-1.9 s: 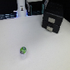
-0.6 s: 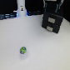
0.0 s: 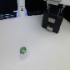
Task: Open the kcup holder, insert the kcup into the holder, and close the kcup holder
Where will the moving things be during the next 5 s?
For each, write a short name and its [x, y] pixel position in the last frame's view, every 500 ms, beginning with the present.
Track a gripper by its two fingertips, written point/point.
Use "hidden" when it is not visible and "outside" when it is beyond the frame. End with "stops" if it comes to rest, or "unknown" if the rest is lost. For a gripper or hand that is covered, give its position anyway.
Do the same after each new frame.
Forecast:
black k-cup holder drawer with gray handle: [53, 17] [53, 17] [53, 17] [53, 17] [53, 17] [53, 19] [52, 21] [52, 23] [51, 25] stops
robot gripper with teal finger pads: [49, 13]/[58, 16] [49, 17]/[57, 20] [49, 20]/[57, 22] [49, 20]/[56, 23] [48, 21]/[55, 23] [47, 23]/[54, 26] [46, 26]/[54, 29] [45, 29]/[53, 32] [44, 32]/[52, 35] [44, 32]/[52, 37] [40, 33]/[51, 40]

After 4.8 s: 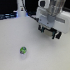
robot gripper with teal finger pads: [42, 32]/[53, 39] [36, 34]/[46, 44] [28, 36]/[35, 49] [22, 40]/[26, 53] [21, 43]/[24, 56] [21, 45]/[23, 58] [22, 48]/[23, 59] [22, 49]/[24, 57] [23, 49]/[24, 55] [23, 48]/[25, 55] [24, 48]/[25, 54]

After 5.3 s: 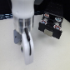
white k-cup with green lid: [25, 51] [32, 39] [39, 28] [47, 18] [52, 15] [55, 14] [54, 15] [53, 18] [53, 18] [53, 17] [52, 21]
robot gripper with teal finger pads: [24, 47]/[26, 54] [31, 35]/[34, 41] [37, 24]/[42, 28] [44, 15]/[51, 17] [49, 12]/[56, 14] [52, 11]/[59, 13] [51, 13]/[58, 14] [50, 16]/[57, 18] [51, 16]/[57, 17] [50, 15]/[56, 17] [49, 19]/[55, 21]

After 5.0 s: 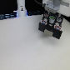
white k-cup with green lid: [52, 21] [52, 22] [51, 22] [51, 22] [51, 23] [51, 23] hidden hidden hidden hidden hidden
black k-cup holder drawer with gray handle: [51, 25] [51, 26] [51, 26] [51, 26] [51, 26] [51, 26] [51, 26] [51, 26] [51, 24] [52, 22] [52, 19]
robot gripper with teal finger pads: [49, 19]/[55, 21] [49, 20]/[55, 22] [48, 19]/[57, 21] [47, 18]/[58, 20] [46, 19]/[59, 22] [44, 26]/[58, 31] [44, 33]/[56, 37] [43, 36]/[55, 37] [45, 35]/[55, 35] [48, 32]/[57, 32] [50, 28]/[58, 28]

